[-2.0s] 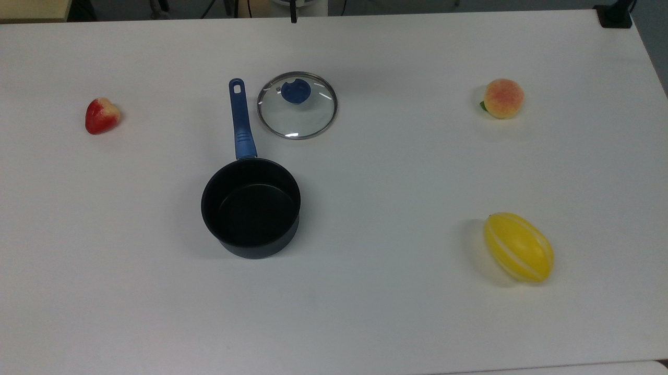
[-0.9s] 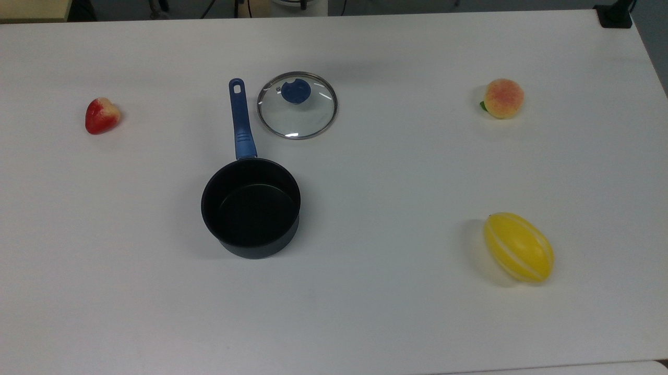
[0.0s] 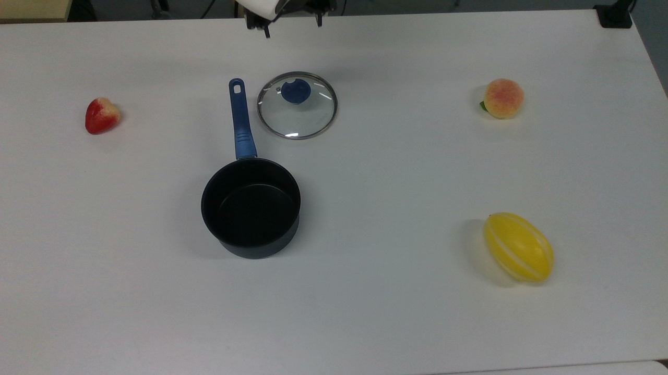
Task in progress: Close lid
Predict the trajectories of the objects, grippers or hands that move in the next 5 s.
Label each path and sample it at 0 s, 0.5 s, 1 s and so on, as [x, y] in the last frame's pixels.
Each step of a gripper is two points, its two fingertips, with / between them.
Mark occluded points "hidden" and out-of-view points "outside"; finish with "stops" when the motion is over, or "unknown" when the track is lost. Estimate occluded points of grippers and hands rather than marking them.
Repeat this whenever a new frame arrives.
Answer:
glass lid with blue knob: [297, 105] [297, 105] [297, 105] [297, 105] [298, 105] [300, 103] [311, 95] [330, 84] [320, 85] [269, 119] [251, 160]
gripper: [269, 34]/[316, 23] [289, 67]/[332, 56] [290, 81]/[332, 72] [283, 89]/[323, 80] [283, 98]/[313, 91] [284, 98]/[312, 93] [296, 88]/[325, 82] [316, 72]/[347, 66] [305, 68]/[340, 63] [242, 104]/[281, 101] [230, 146]/[267, 144]

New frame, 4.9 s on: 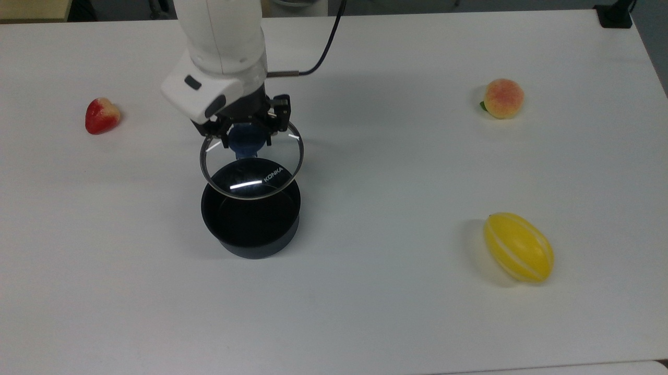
glass lid with blue knob: [252, 157] [251, 184] [253, 198] stops
gripper: [229, 142]/[266, 140] [228, 170]/[265, 168] [231, 184]/[267, 182] [231, 186]/[267, 183] [230, 187]/[267, 185] [229, 189]/[265, 187] [229, 190]/[265, 188] [221, 184]/[275, 181] [210, 104]/[268, 110] [219, 9]/[278, 13] outside

